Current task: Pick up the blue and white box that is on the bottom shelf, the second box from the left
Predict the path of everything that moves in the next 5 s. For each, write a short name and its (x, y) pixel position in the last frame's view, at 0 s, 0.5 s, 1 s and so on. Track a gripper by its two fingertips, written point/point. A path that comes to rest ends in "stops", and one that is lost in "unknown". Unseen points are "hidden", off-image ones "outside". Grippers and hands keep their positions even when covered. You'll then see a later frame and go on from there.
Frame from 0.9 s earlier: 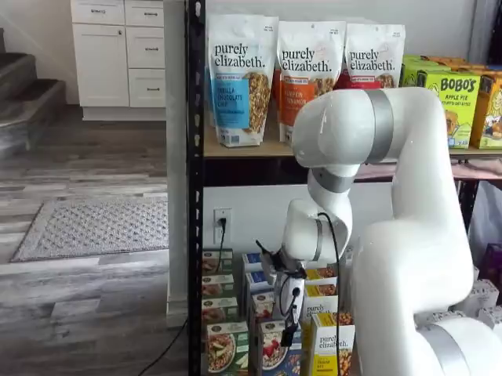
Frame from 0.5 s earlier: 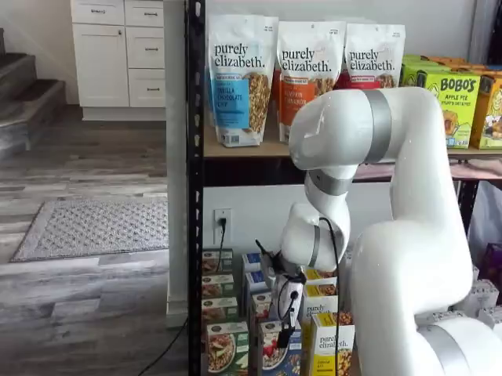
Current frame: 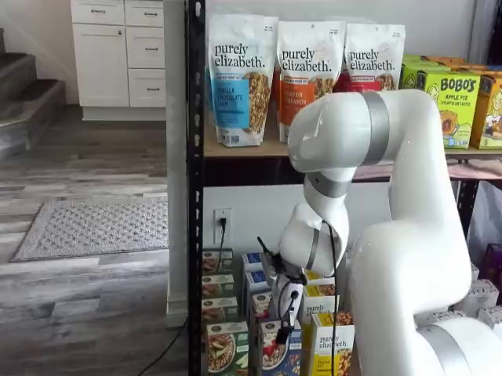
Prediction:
blue and white cereal box: (279, 357) (279, 357) (279, 357) (279, 357) (279, 357) (279, 357) (280, 358) (281, 359) (282, 360) (283, 361) (287, 366)
robot gripper: (277, 343)/(284, 344) (278, 341)/(285, 341) (279, 344)/(286, 344) (279, 347)/(286, 347) (279, 351)/(286, 351) (278, 355)/(285, 355) (278, 355)/(285, 355) (278, 354)/(285, 354) (277, 353)/(285, 353) (278, 354)/(285, 354) (281, 361)/(290, 361)

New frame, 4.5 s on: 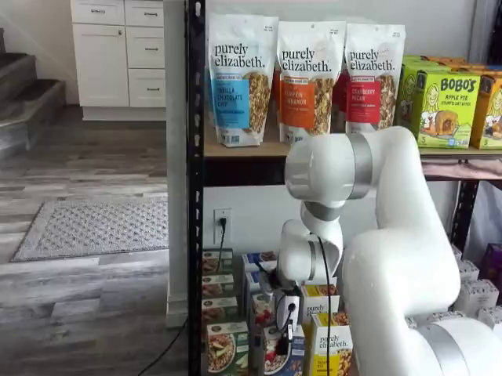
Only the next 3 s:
blue and white cereal box: (283, 361) (287, 366) (292, 371) (296, 374) (301, 371) (305, 362) (306, 352)
robot gripper: (278, 354)/(285, 354) (281, 361)/(290, 361) (285, 368)/(294, 368) (289, 374)/(298, 374) (294, 367)/(303, 367) (298, 355)/(308, 355) (300, 344)/(311, 344)

